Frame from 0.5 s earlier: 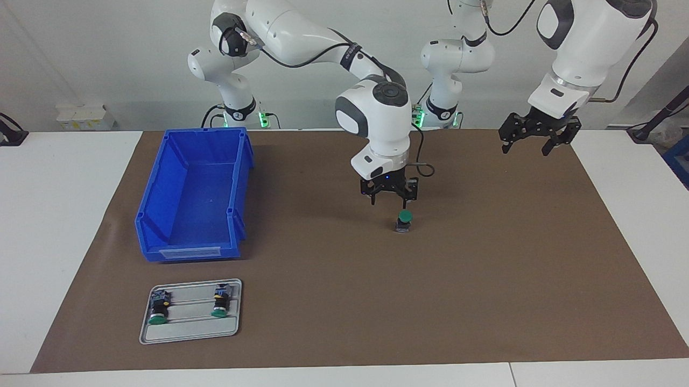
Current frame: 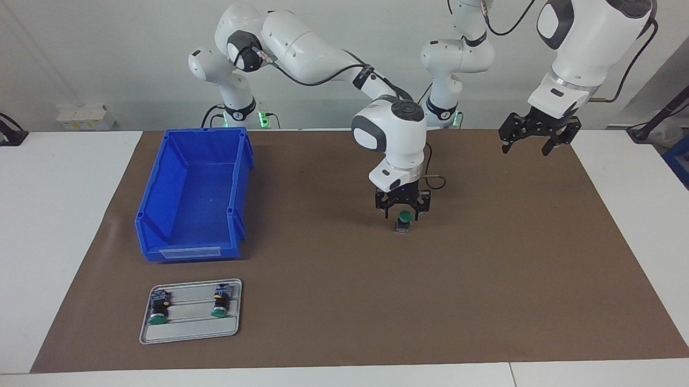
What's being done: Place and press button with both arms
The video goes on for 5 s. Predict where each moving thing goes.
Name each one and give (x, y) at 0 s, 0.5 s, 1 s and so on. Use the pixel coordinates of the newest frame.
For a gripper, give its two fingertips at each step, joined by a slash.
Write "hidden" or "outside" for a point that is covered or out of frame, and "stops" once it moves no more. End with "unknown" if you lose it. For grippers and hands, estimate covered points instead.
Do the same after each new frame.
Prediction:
green push button: (404, 221) (404, 221) (404, 221) (399, 222) (389, 224) (335, 218) (265, 210) (219, 208) (207, 211) (195, 216) (198, 232)
robot's right gripper: (388, 216)/(415, 219) (394, 216)/(419, 216) (394, 218)/(417, 218) (398, 219)/(412, 220) (392, 222)/(406, 223) (328, 212)/(343, 216) (252, 200)/(264, 207) (199, 197)/(209, 205) (177, 200)/(192, 202) (186, 214)/(201, 213) (190, 233)/(205, 231)

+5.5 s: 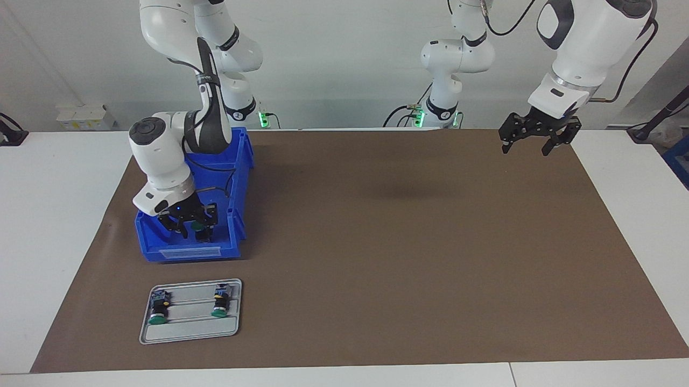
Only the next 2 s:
robot's right gripper: (188, 236)/(210, 232) (176, 217)/(208, 217) (165, 175)/(202, 178) (167, 149)/(205, 153) (168, 149)/(206, 154)

